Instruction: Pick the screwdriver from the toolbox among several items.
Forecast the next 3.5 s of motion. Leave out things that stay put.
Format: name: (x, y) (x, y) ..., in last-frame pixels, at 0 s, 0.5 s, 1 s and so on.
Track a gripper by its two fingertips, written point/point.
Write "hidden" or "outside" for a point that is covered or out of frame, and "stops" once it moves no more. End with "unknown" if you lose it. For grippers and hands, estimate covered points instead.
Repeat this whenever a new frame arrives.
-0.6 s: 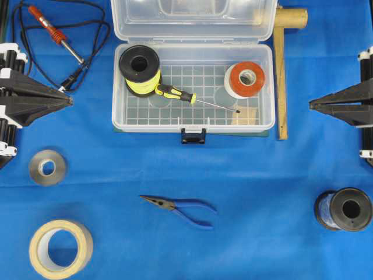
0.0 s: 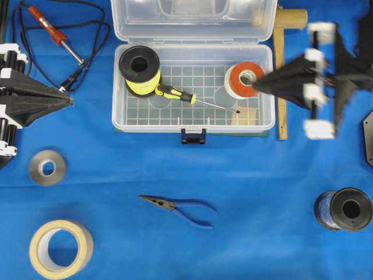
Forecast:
yellow and black screwdriver: (196, 99) (196, 99) (196, 99) (198, 99) (203, 129) (199, 159) (189, 178) (183, 190)
right gripper: (254, 84)/(254, 87) (220, 86)/(218, 94) (187, 87)/(183, 101) (181, 88)/(177, 98) (188, 119)/(186, 129) (185, 150)/(183, 161) (174, 170)/(172, 180) (167, 181)/(165, 191)

